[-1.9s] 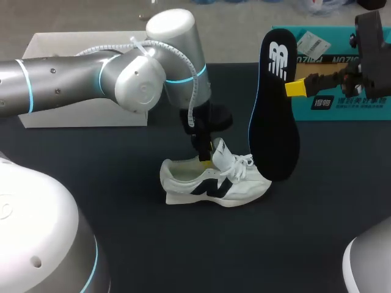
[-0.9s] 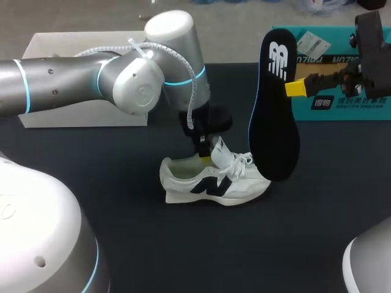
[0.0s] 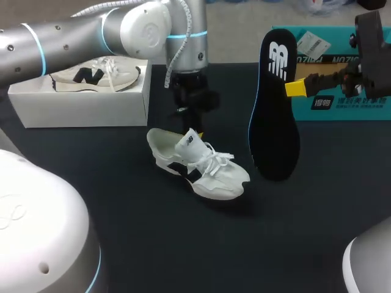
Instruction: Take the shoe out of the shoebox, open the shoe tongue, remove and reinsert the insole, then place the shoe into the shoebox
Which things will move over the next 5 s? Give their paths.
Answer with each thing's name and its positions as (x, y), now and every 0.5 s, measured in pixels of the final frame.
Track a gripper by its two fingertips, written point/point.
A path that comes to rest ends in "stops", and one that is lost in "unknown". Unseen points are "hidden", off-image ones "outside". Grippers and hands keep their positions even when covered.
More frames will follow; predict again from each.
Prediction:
white sneaker: (199, 166) (195, 159) (191, 155) (197, 152) (202, 154) (204, 158) (205, 162) stops
black and blue insole: (274, 106) (274, 106) (274, 106) (274, 106) (274, 106) (274, 106) (274, 106) (274, 106) (274, 106) (278, 103) (283, 100)
robot's left gripper: (195, 145)/(194, 146) (196, 141)/(194, 141) (195, 138)/(193, 138) (200, 133)/(199, 133) (207, 139)/(206, 138) (215, 147)/(213, 147) (230, 149)/(215, 142) (234, 123)/(204, 116) (225, 96)/(193, 93) (222, 96)/(190, 95) (230, 63)/(199, 76)

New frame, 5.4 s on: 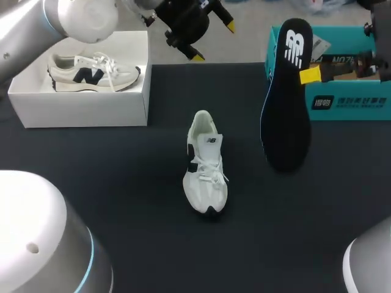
black and blue insole: (287, 97) (287, 79) (287, 61) (287, 57) (287, 61) (278, 61) (267, 59) (255, 58) (245, 48) (242, 47) (242, 41)
robot's left gripper: (231, 33)/(205, 58) (224, 12)/(207, 46) (219, 8)/(207, 44) (218, 9)/(207, 45) (218, 2)/(209, 38) (214, 1)/(210, 38) (227, 8)/(218, 43) (236, 10)/(228, 45) (242, 13)/(235, 48) (239, 22)/(237, 40) (238, 28)/(238, 33)
robot's right gripper: (301, 79)/(301, 79) (298, 47)/(299, 47) (300, 33)/(300, 33) (300, 33)/(300, 33) (300, 35)/(301, 35) (289, 41)/(290, 41) (280, 40)/(281, 40) (263, 35)/(263, 36) (255, 25)/(255, 25) stops

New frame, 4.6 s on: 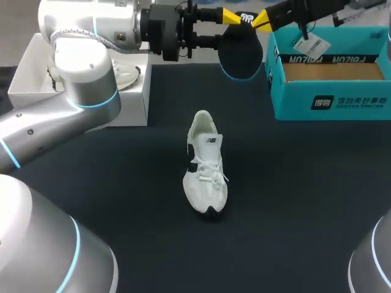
black and blue insole: (241, 46) (243, 39) (242, 37) (242, 36) (244, 33) (244, 33) (244, 33) (244, 33) (244, 33) (244, 33) (245, 25)
robot's left gripper: (239, 23)/(237, 39) (238, 29)/(238, 32) (238, 27)/(237, 30) stops
robot's right gripper: (252, 27)/(252, 27) (252, 25)/(252, 26) (256, 9)/(260, 24) outside/(293, 22) outside/(295, 23) outside/(295, 23) outside/(320, 29) outside/(330, 35) outside/(330, 35) (333, 1)/(331, 38) (329, 17)/(329, 51)

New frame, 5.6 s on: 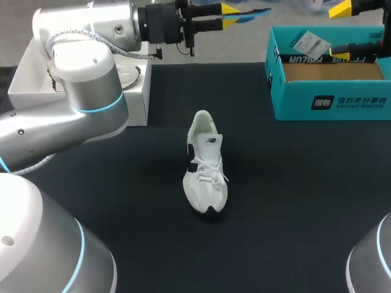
black and blue insole: (246, 15) (246, 15) (245, 16) (245, 18) (247, 23) (248, 28) (251, 36) (258, 48) (259, 49) (260, 52) (259, 54)
robot's left gripper: (238, 14)/(238, 17) (236, 7)/(236, 9) outside outside (240, 9)/(240, 8) (240, 16)/(240, 13) (245, 27)/(245, 25) (252, 44)/(252, 41) (253, 44)/(253, 42) (254, 47)/(254, 45) (253, 47)/(253, 45)
robot's right gripper: (329, 17)/(330, 51) (329, 17)/(330, 51) (329, 17)/(330, 51) (329, 17)/(330, 51) (329, 17)/(330, 51) (329, 17)/(330, 51) (329, 17)/(330, 51) (315, 10)/(323, 41) outside/(312, 25) (258, 4)/(296, 20) (247, 10)/(289, 16)

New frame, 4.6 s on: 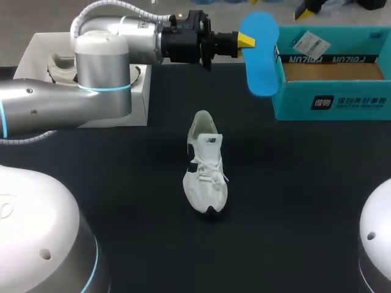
black and blue insole: (260, 53) (258, 54) (257, 53) (257, 53) (254, 53) (250, 52) (248, 48) (247, 47) (245, 46) (244, 45) (241, 39)
robot's left gripper: (254, 47)/(254, 45) (252, 48)/(252, 46) (251, 47)/(251, 45) (251, 47)/(251, 45) (248, 46)/(249, 44) (243, 46)/(243, 44) (242, 43)/(242, 41) (241, 40)/(241, 38) (239, 39)/(239, 37) (239, 39)/(239, 37) (235, 27)/(235, 26)
robot's right gripper: (253, 3)/(292, 17) (246, 10)/(288, 15) (242, 8)/(285, 11) (242, 8)/(285, 12) (242, 5)/(284, 10) outside/(306, 14) (286, 2)/(312, 25) (294, 6)/(305, 36) (301, 17)/(298, 48) (301, 21)/(294, 51) (301, 19)/(295, 50)

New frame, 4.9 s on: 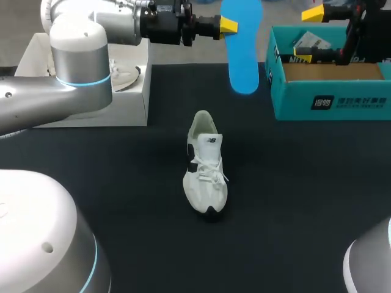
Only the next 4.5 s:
black and blue insole: (242, 40) (238, 34) (238, 29) (240, 27) (241, 24) (244, 22) (246, 28) (249, 39) (256, 38) (265, 34)
robot's left gripper: (236, 31)/(236, 29) (233, 26)/(234, 26) (232, 23)/(232, 23) (233, 25)/(233, 26) (234, 25)/(234, 27) (240, 23)/(240, 26) (241, 25)/(240, 28) (242, 32)/(241, 34) (254, 30)/(254, 32) (262, 28)/(262, 30)
robot's right gripper: (301, 19)/(295, 50) (301, 19)/(295, 50) (301, 19)/(295, 50) (301, 19)/(295, 50) (301, 19)/(295, 50) (301, 19)/(295, 50) (301, 19)/(295, 50) (298, 19)/(292, 50) (275, 21)/(272, 45) (271, 30)/(270, 42)

